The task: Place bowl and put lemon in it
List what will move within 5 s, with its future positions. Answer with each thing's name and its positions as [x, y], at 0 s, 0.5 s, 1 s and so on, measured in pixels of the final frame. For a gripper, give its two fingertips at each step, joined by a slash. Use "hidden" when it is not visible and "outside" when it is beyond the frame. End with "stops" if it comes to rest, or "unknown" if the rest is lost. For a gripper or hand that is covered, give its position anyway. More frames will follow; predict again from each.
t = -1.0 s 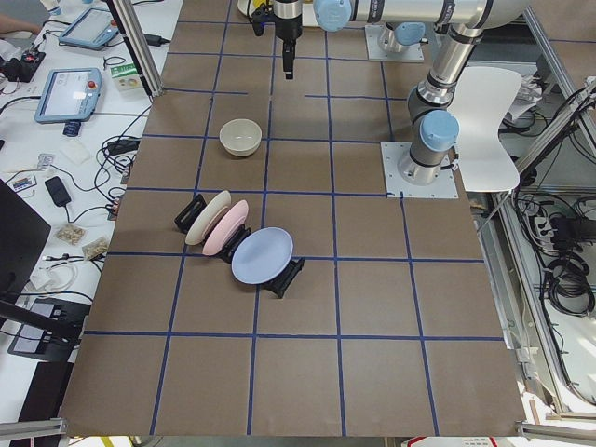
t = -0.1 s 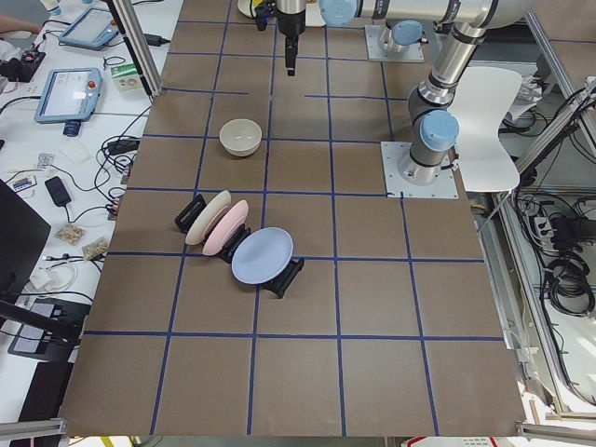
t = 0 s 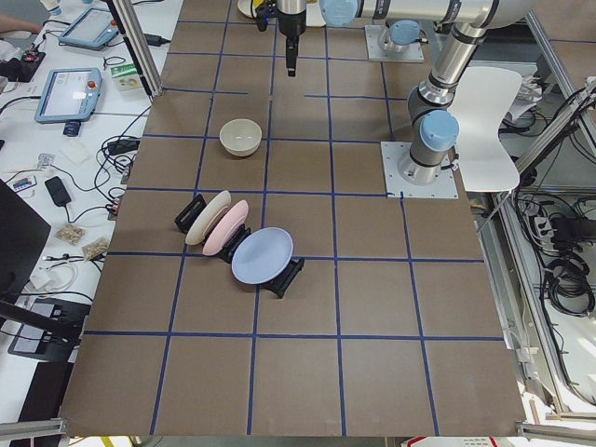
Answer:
cream bowl: [240, 137] [240, 137] [240, 137] [240, 137] [240, 137] [240, 137] [236, 135] [231, 134] [236, 112] [245, 88] [256, 86]
right black gripper: [292, 76]/[292, 70] [289, 81]/[289, 75] [286, 86]/[286, 80] [261, 113]/[261, 106] [245, 136]/[245, 129] [237, 156]/[237, 147] [233, 156]/[233, 149] [230, 150]/[230, 146] [238, 128]/[238, 125] [248, 106]/[248, 102] [259, 102]/[259, 98]

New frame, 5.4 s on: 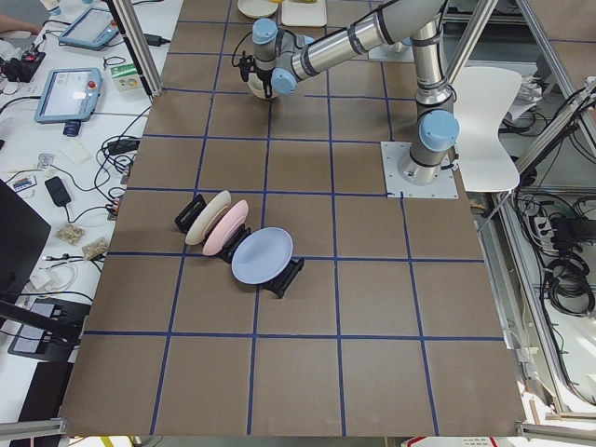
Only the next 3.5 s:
right black gripper: [268, 99]/[268, 95] [266, 96]/[266, 91] [265, 93]/[265, 87] [263, 90]/[263, 83] [272, 85]/[272, 78] [282, 80]/[282, 73] [285, 78]/[285, 72] [287, 78]/[287, 72]

